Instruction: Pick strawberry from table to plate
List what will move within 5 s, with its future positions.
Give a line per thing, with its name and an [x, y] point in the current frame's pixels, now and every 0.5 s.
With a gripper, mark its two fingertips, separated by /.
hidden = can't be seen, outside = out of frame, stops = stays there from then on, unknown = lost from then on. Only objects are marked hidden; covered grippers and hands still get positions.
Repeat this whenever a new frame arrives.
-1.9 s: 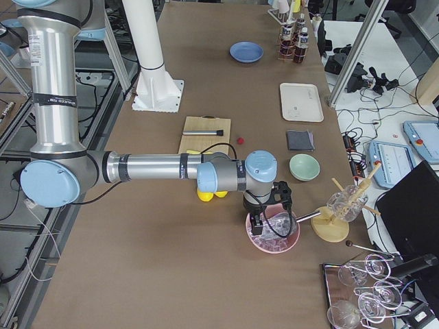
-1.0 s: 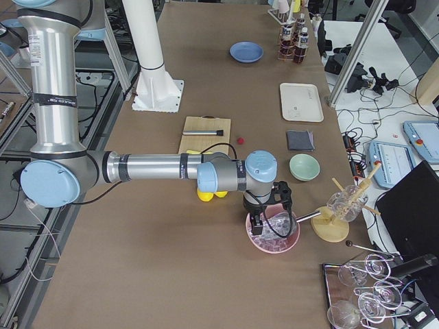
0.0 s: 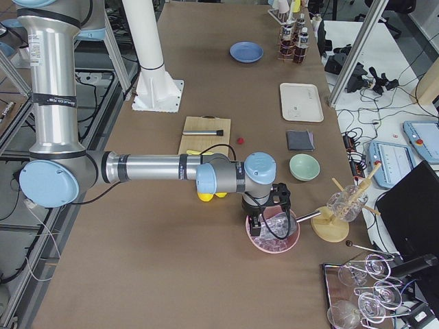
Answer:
blue plate: [246, 52] [246, 52] [246, 52] [246, 52] [246, 53] [246, 54] [251, 59] [256, 64] [252, 81] [248, 91] [247, 94]
robot's left gripper: outside outside [254, 11]/[253, 15] [250, 33]/[249, 37] [247, 43]/[246, 46] [247, 46]/[246, 47] [249, 47]/[249, 47] [254, 56]/[254, 56] [250, 71]/[250, 71] [245, 81]/[246, 81] [245, 82]/[245, 83]
robot's right gripper: [250, 208]/[253, 232] [256, 181]/[264, 203] [258, 155]/[264, 172] [256, 144]/[261, 161] stops

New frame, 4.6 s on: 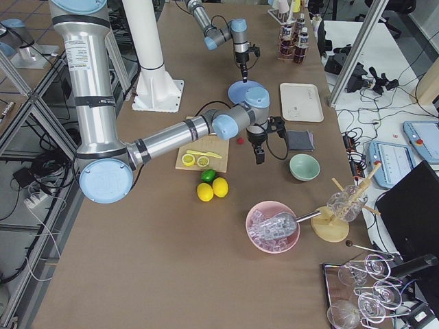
robot's left gripper: [245, 82]/[245, 82] [245, 80]/[246, 82] [251, 54]/[251, 59] [252, 30]/[251, 35] [252, 16]/[250, 21] [252, 15]/[251, 20] [253, 15]/[251, 19] [253, 15]/[251, 19] [253, 11]/[251, 16] outside/[252, 1] outside
robot's right gripper: [254, 146]/[259, 163] [254, 145]/[259, 161] [253, 131]/[256, 147] [247, 123]/[248, 136] [245, 132]/[246, 145] [242, 135]/[242, 147] [242, 138]/[242, 145] [241, 132]/[241, 137] [245, 113]/[244, 117] [244, 100]/[244, 105] [241, 95]/[240, 99]

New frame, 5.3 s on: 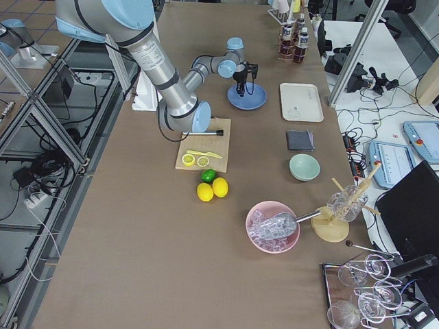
robot's right gripper: [243, 93]/[242, 97] [247, 95]/[246, 99] [248, 98]/[247, 101] [250, 92]/[249, 101] [257, 88]/[256, 100] [271, 108]/[272, 122] [276, 147]/[282, 164] [266, 195]/[276, 216] [254, 218]/[263, 243] [247, 223]/[255, 249] [243, 227]/[250, 253]

